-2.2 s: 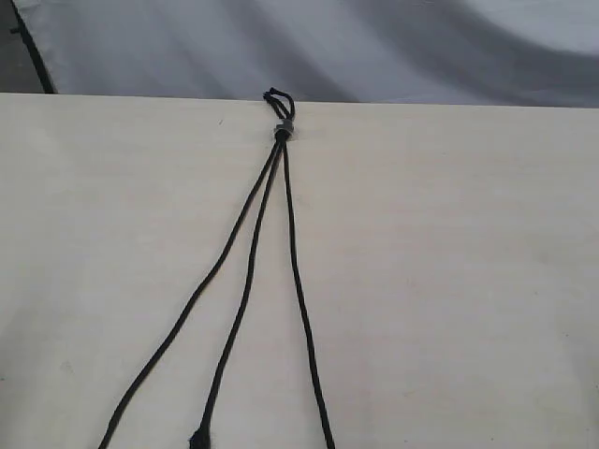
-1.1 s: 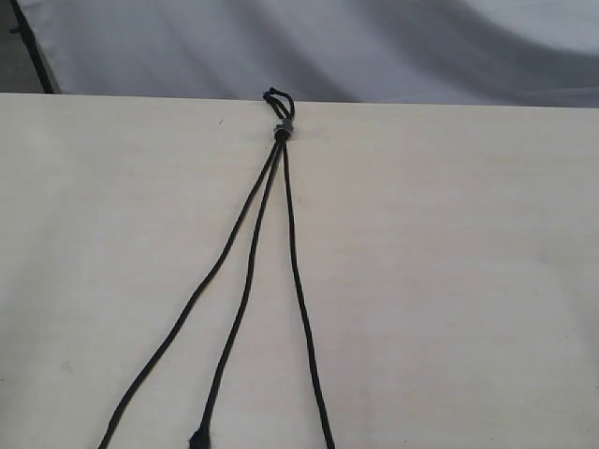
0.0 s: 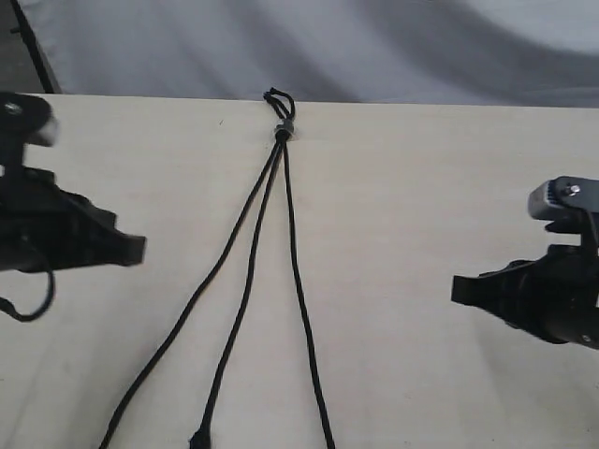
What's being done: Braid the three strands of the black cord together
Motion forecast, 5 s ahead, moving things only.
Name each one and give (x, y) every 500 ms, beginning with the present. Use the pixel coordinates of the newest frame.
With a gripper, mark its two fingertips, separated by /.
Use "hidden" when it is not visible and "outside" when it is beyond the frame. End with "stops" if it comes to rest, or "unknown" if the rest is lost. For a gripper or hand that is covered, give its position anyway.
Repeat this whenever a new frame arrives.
black three-strand cord: (251, 271) (251, 271) (247, 268) (229, 259) (229, 271) (268, 279) (268, 279) (268, 279) (268, 279) (271, 278) (276, 277)
robot's left gripper: (106, 221)/(106, 221) (214, 309)/(242, 329) (239, 335)/(251, 344) (149, 251)/(150, 252) (153, 313)/(154, 314) (162, 280)/(162, 281) (108, 299)/(108, 299) (99, 322)/(100, 322) (102, 328)/(102, 329) (105, 325)/(105, 325) (105, 324)/(106, 324)
robot's right gripper: (487, 286)/(488, 286) (462, 292)/(462, 292) (462, 292)/(462, 292) (462, 291)/(462, 291) (461, 287)/(462, 287) (461, 285)/(462, 285) (449, 286)/(449, 286) (241, 347)/(286, 323) (210, 395)/(255, 368) (255, 388)/(270, 380) (262, 348)/(264, 346)

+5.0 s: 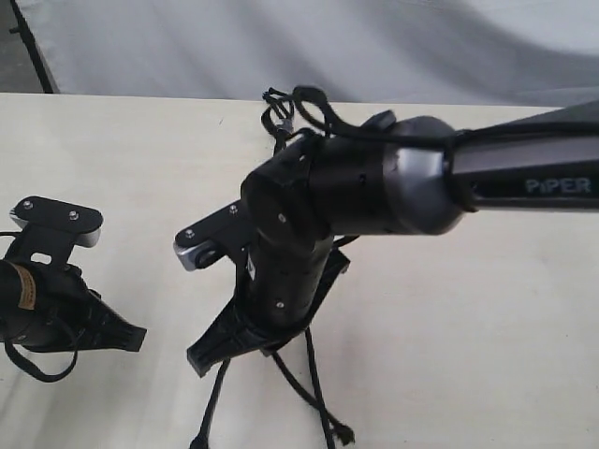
black three-strand cord: (276, 277) (294, 257) (303, 262) (304, 263) (304, 264) (305, 266) (300, 266) (294, 265) (271, 252) (268, 259) (268, 260)
robot's left gripper: (105, 324)/(106, 324) (106, 324)/(106, 324) (106, 324)/(106, 324) (106, 324)/(106, 324) (143, 303)/(149, 305) (291, 307)/(338, 333) (299, 341)/(338, 362) (305, 317)/(307, 319) (179, 260)/(181, 261) (164, 303)/(166, 304) (163, 304)/(170, 308)
robot's right gripper: (262, 348)/(264, 346) (390, 244)/(392, 243) (458, 293)/(460, 292) (457, 302)/(459, 302) (430, 219)/(480, 207) (454, 131)/(511, 117) (453, 137)/(510, 122) (453, 136)/(509, 121) (453, 136)/(510, 121) (452, 135)/(508, 120) (442, 135)/(497, 126)

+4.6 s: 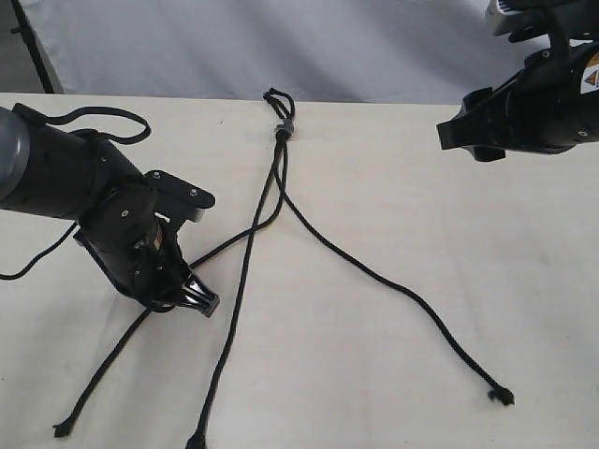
black three-strand cord: (268, 260) (268, 260) (268, 260) (273, 257) (286, 251) (300, 251) (314, 262) (321, 261) stops
robot's left gripper: (165, 304)/(167, 305) (155, 300)/(176, 312) (53, 187)/(111, 203) outside/(38, 190) outside/(42, 186) outside/(39, 191) outside/(38, 194) outside/(46, 198) (70, 199)/(125, 210) (240, 260)/(288, 292) (313, 292)/(361, 325)
robot's right gripper: (451, 135)/(507, 120) (441, 135)/(496, 127) (362, 189)/(414, 172) (183, 346)/(229, 310) (254, 327)/(255, 325) (383, 275)/(384, 273) (346, 342)/(347, 340) (396, 249)/(398, 248) (398, 264)/(409, 254) (399, 173)/(477, 134) (464, 125)/(558, 98)

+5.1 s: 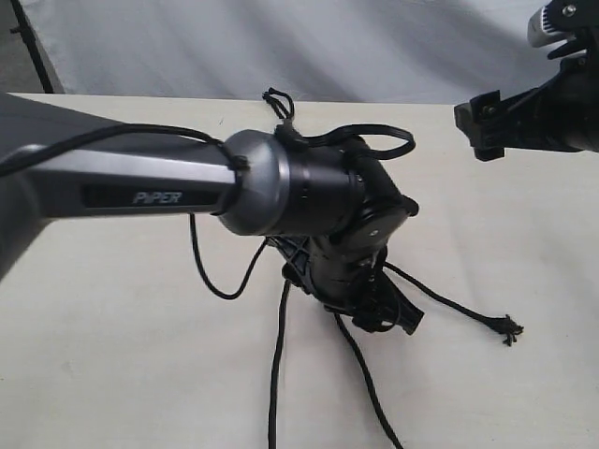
black three-strand cord: (323, 265) (323, 265) (313, 264) (302, 263) (292, 262) (292, 262) (292, 262) (292, 262) (292, 262) (294, 265) (299, 264)
robot's left gripper: (320, 293)/(367, 325) (335, 310)/(375, 337) (356, 326)/(358, 327) (293, 258)/(294, 259) (241, 291)/(243, 292) (236, 289)/(248, 299) (198, 181)/(232, 201) (62, 90)/(98, 102) (44, 64)/(83, 76) stops
robot's right gripper: (460, 118)/(554, 91) (458, 112)/(552, 85) (458, 112)/(552, 85) (458, 112)/(552, 85) (458, 112)/(552, 85) (458, 112)/(552, 85) (421, 126)/(512, 98) (227, 317)/(301, 241) (237, 430)/(306, 351) (277, 406)/(281, 401) (317, 288)/(319, 285)

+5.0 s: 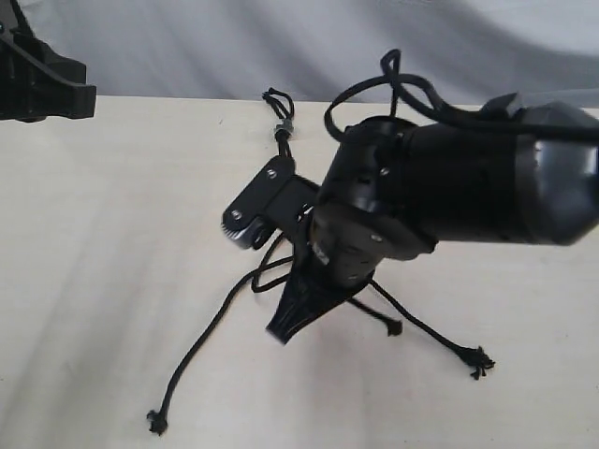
black three-strand cord: (299, 264) (305, 268) (286, 281) (291, 276) (292, 279) (292, 281) (289, 283) (285, 284) (280, 284) (273, 280) (279, 282)
robot's left gripper: (44, 64)/(83, 76) (44, 64)/(83, 76) (44, 64)/(83, 76) (44, 64)/(83, 76) (44, 65)/(83, 76) (239, 258)/(268, 277) (301, 341)/(334, 365) (310, 348)/(334, 367) (293, 331)/(295, 333) (224, 281)/(225, 282) (230, 309)/(232, 310)
robot's right gripper: (317, 288)/(319, 285) (391, 286)/(393, 285) (337, 352)/(339, 350) (372, 280)/(374, 278) (366, 336)/(407, 294) (435, 123)/(541, 66) (444, 121)/(552, 66) (445, 121)/(553, 65) (444, 121)/(553, 65) (442, 120)/(550, 65) (434, 119)/(541, 63)

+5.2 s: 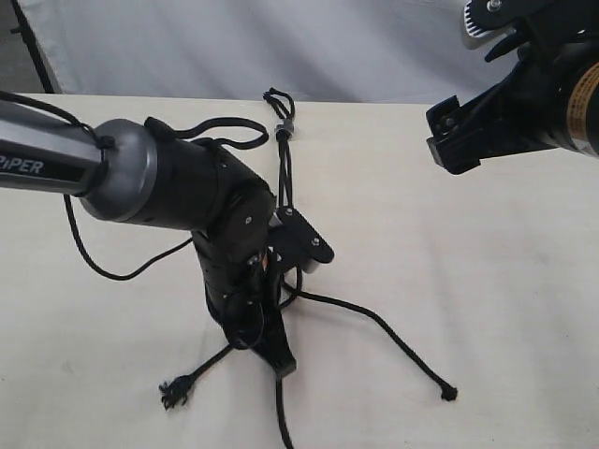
black three-strand cord: (287, 284) (287, 286) (286, 286) (286, 286) (287, 286) (287, 285) (286, 284) (285, 289) (275, 292) stops
robot's left gripper: (255, 349)/(256, 351) (247, 336)/(248, 338) (238, 321)/(259, 350) (174, 166)/(205, 194) (98, 119)/(136, 142) (98, 119)/(136, 143) (98, 119)/(136, 143) (98, 119)/(136, 143) (98, 119)/(136, 143) (97, 121)/(136, 145) (106, 125)/(146, 143)
robot's right gripper: (434, 119)/(541, 63) (434, 118)/(540, 63) (433, 118)/(540, 63) (369, 133)/(469, 99) (234, 422)/(303, 342) (275, 408)/(277, 405) (331, 303)/(332, 301) (346, 329)/(348, 327) (293, 339)/(295, 336) (323, 336)/(324, 334) (293, 312)/(337, 252)

